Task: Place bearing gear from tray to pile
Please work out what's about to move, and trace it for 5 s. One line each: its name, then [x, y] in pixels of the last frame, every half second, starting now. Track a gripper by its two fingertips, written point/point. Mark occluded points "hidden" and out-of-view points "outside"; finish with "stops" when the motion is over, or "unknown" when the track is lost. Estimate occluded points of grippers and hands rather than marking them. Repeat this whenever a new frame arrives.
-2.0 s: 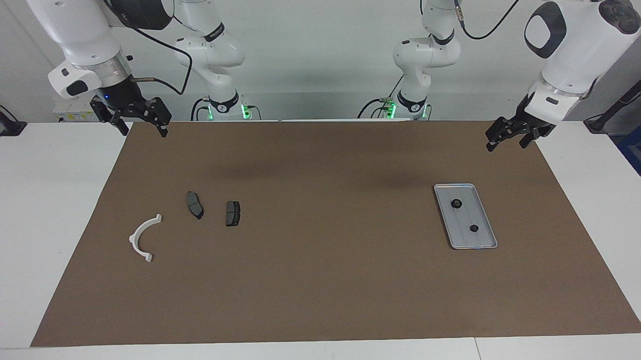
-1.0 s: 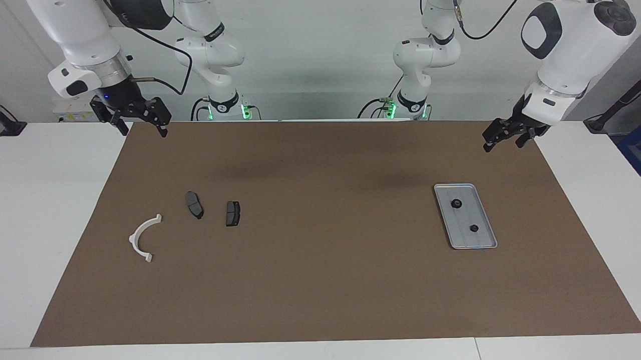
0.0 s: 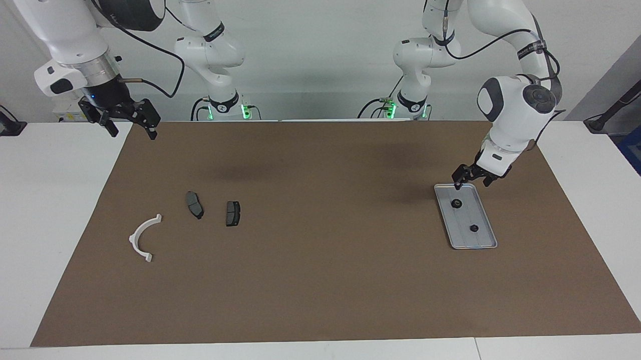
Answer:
larger black bearing gear: [456, 203] [456, 203] [456, 203] [456, 203] [456, 203] [456, 203] [448, 201] [403, 196] [333, 192] [333, 209] [333, 216]
robot's left gripper: [459, 187]/[485, 184] [454, 198]/[476, 195] [449, 203]/[469, 200] [450, 204]/[465, 202] [451, 204]/[464, 202] [453, 204]/[462, 203] [454, 206]/[463, 204] [398, 196]/[407, 193] [325, 195]/[333, 190] [330, 213]/[338, 208] [328, 219]/[336, 214]
robot's right gripper: [116, 134]/[152, 137] [115, 136]/[151, 139] [116, 137]/[151, 139] [118, 138]/[154, 140] [117, 137]/[153, 140] [117, 137]/[153, 140] [117, 140]/[152, 142] [113, 158]/[149, 161] [117, 207]/[151, 210] [120, 230]/[154, 233] [124, 231]/[158, 234]

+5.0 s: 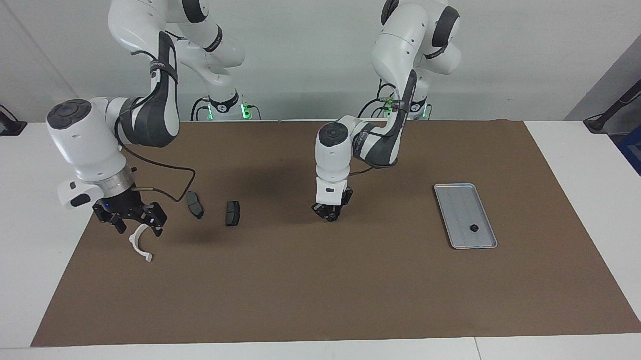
robot's left gripper: [328, 219]/[336, 214] [329, 219]/[337, 213] [332, 223]/[352, 209] [382, 223]/[407, 210] [459, 219]/[487, 212] [471, 225]/[496, 219] [466, 227]/[485, 223] [468, 227]/[484, 224] [466, 228]/[480, 225] stops
robot's right gripper: [124, 231]/[158, 234] [126, 231]/[159, 234] [141, 229]/[175, 230] [209, 219]/[241, 221] [259, 197]/[289, 204] [278, 194]/[307, 201] [280, 200]/[309, 201] [299, 201]/[327, 205] [307, 207]/[335, 214] [311, 213]/[339, 220] [322, 207]/[349, 215]

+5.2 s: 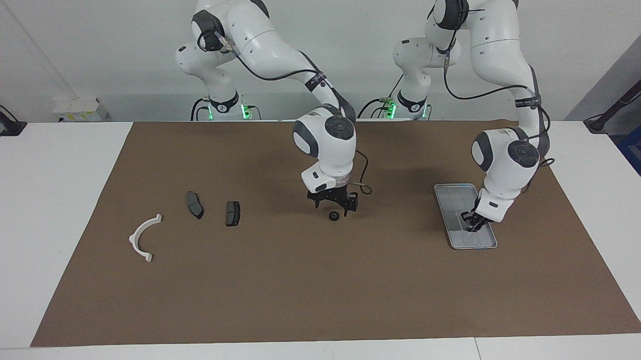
larger black bearing gear: [334, 216] [334, 216] [334, 216] [334, 216] [334, 216] [334, 216] [325, 222] [261, 231] [179, 241] [139, 239] [164, 241]
smaller black bearing gear: [474, 228] [471, 226] [463, 216] [453, 205] [452, 201] [447, 199] [437, 200] [394, 199] [338, 196] [328, 208] [330, 213]
robot's left gripper: [471, 229]/[478, 228] [469, 229]/[475, 227] [460, 215]/[466, 213] [448, 208]/[453, 205] [452, 201]/[457, 198] [446, 201]/[451, 197] [437, 201]/[441, 197] [405, 203]/[409, 199] [337, 198]/[342, 194] [326, 209]/[331, 206] [329, 215]/[334, 211]
robot's right gripper: [318, 208]/[345, 215] [319, 209]/[345, 216] [321, 209]/[347, 215] [321, 212]/[347, 218] [325, 216]/[344, 220] [329, 218]/[339, 220] [322, 221]/[332, 223] [280, 236]/[291, 237] [173, 243]/[186, 243] [131, 241]/[144, 240] [163, 243]/[175, 242]

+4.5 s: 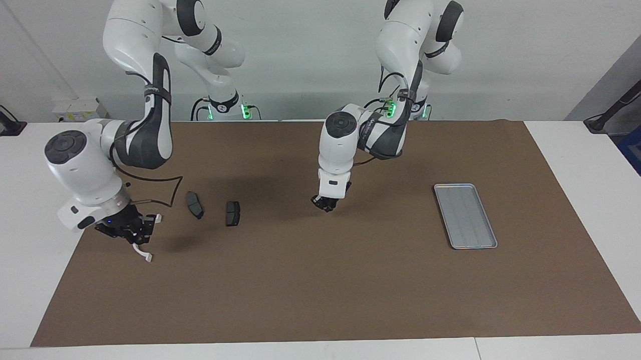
larger black bearing gear: [137, 239] [165, 241] [172, 239] [178, 238] stops
robot's left gripper: [326, 210]/[331, 206] [329, 215]/[334, 211] [329, 217]/[334, 213] [329, 217]/[335, 213] [329, 217]/[336, 213] [334, 226]/[355, 211] [411, 227]/[428, 208] [468, 209]/[485, 190] [506, 165]/[528, 150] [505, 152]/[529, 139] [499, 143]/[525, 133]
robot's right gripper: [133, 241]/[145, 240] [163, 243]/[175, 242] [169, 240]/[180, 239] [172, 239]/[183, 238] [174, 241]/[185, 240] [169, 241]/[189, 239] [152, 242]/[184, 240] [134, 244]/[167, 243] [168, 230]/[199, 227] [174, 219]/[206, 215] [166, 192]/[201, 190]

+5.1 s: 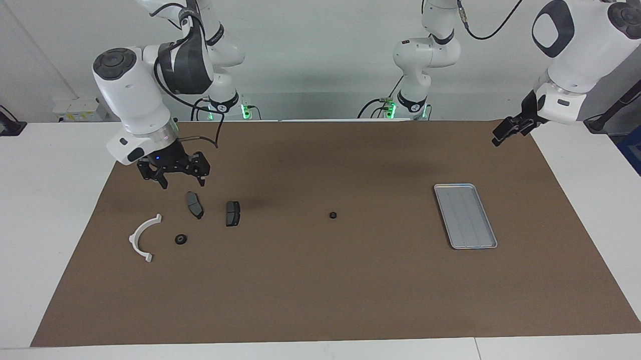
smaller black bearing gear: [333, 215] [333, 215] [333, 215] [333, 215] [333, 215] [333, 215] [332, 215] [331, 217] [324, 220] [264, 235] [199, 241]
robot's right gripper: [168, 187]/[202, 184] [255, 184]/[287, 179] [305, 200]/[332, 195] [326, 206]/[350, 202] [318, 215]/[341, 212] [321, 218]/[343, 215] [326, 219]/[339, 217] [329, 219]/[336, 218] [323, 223]/[330, 222] [261, 239]/[269, 237] [195, 244]/[203, 242]

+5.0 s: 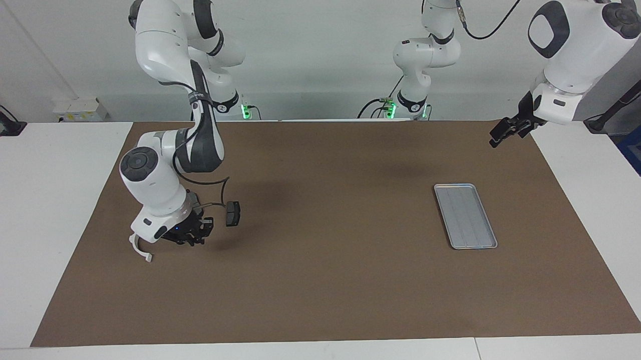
robot's right gripper: [194, 244]/[202, 242] [203, 238]/[210, 237] [200, 239]/[208, 237] [200, 238]/[207, 236] [191, 239]/[212, 234] [182, 239]/[210, 233] [149, 189]/[186, 183] [123, 137]/[161, 135] [123, 130]/[159, 129] stops

